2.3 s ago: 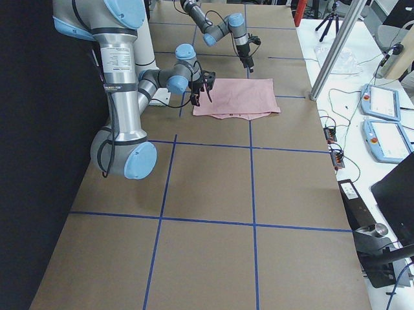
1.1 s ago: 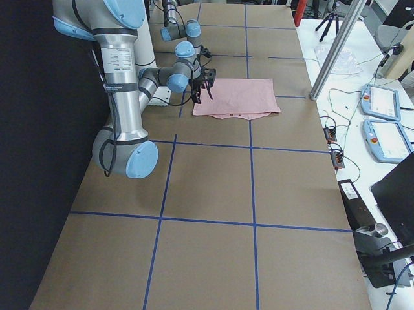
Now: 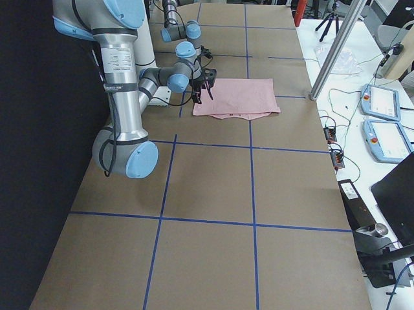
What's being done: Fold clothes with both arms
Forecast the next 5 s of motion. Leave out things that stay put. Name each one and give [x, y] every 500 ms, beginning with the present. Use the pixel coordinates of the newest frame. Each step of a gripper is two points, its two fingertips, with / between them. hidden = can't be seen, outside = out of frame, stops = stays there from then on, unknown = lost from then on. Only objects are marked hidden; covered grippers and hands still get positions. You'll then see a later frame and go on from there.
robot's right gripper: [204, 90]/[200, 103] [203, 91]/[199, 104] [204, 96]/[198, 108] [201, 100]/[194, 110] [199, 102]/[192, 112] [200, 103]/[193, 113] [201, 104]/[194, 114] [201, 105]/[194, 115] [200, 109]/[196, 114] [198, 110]/[198, 111] [200, 103]/[199, 104]

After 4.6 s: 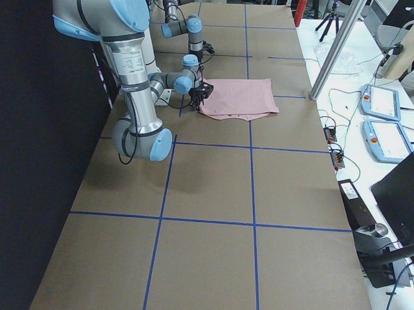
pink shirt: [236, 98] [231, 97] [227, 95] [224, 94] [225, 94] [226, 94] [231, 95] [237, 96] [242, 96] stops
robot's left gripper: [197, 78]/[197, 78] [195, 76]/[195, 76] [181, 70]/[182, 71] [180, 68]/[180, 68] [187, 66]/[187, 66] [196, 66]/[196, 66] [202, 67]/[202, 67] [231, 68]/[232, 68] [248, 64]/[251, 66] [249, 60]/[256, 64] [254, 43]/[258, 47]
robot's right gripper: [198, 110]/[198, 110] [200, 102]/[199, 102] [193, 99]/[193, 100] [185, 95]/[184, 96] [193, 94]/[192, 95] [207, 94]/[206, 95] [218, 94]/[217, 94] [243, 92]/[243, 93] [265, 95]/[264, 99] [275, 93]/[272, 105] [281, 105]/[282, 117]

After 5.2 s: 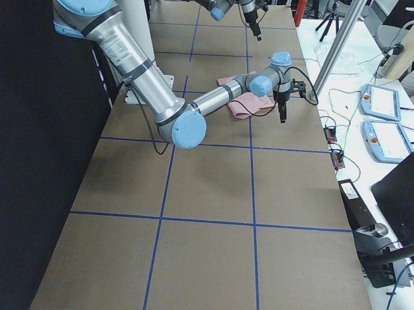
robot's left gripper: [256, 33]/[259, 38] [259, 6]/[258, 13] outside/[245, 0] outside/[238, 2] outside outside outside outside stops
robot's right gripper: [280, 115]/[282, 127] [265, 146]/[271, 162] [247, 173]/[251, 193] [241, 178]/[243, 200] [238, 182]/[240, 203] [233, 187]/[233, 209] [228, 194]/[229, 217] stops

